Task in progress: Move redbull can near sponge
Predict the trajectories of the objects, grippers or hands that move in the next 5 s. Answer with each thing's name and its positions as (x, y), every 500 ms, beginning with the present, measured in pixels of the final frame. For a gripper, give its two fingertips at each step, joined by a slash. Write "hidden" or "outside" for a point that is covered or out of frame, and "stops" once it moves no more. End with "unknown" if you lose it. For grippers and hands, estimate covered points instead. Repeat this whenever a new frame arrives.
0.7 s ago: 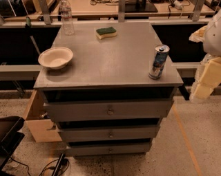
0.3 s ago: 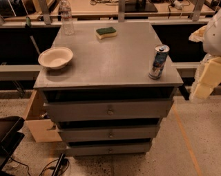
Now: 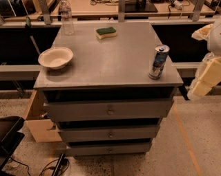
blue and silver Red Bull can: (159, 62) (159, 62) (159, 62) (159, 62) (159, 62) (159, 62) (159, 62) (158, 62) (157, 62) (156, 62) (155, 54)
robot gripper with yellow fingers: (191, 97)/(193, 36) (193, 86)/(204, 33) (190, 80)/(205, 33) (181, 79)/(197, 37) (165, 80)/(182, 45) (159, 79)/(176, 47) (153, 77)/(171, 48) (152, 72)/(166, 51) (150, 67)/(162, 53) (149, 63)/(159, 55) (147, 55)/(157, 47)

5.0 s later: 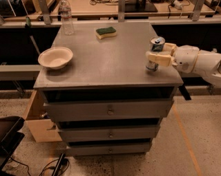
blue and silver Red Bull can: (155, 54) (151, 29) (144, 14) (141, 7) (138, 5) (134, 5) (131, 9) (127, 14) (125, 19) (126, 22) (127, 24)
robot gripper with yellow fingers: (147, 55)/(157, 47) (143, 28)/(154, 22) (136, 13)/(146, 8) (134, 5)/(144, 2) (131, 3)/(141, 0) (128, 3)/(137, 0) (124, 7)/(134, 3) (121, 13)/(131, 8) (119, 18)/(129, 13) (119, 21)/(130, 16) (120, 22)/(131, 18)

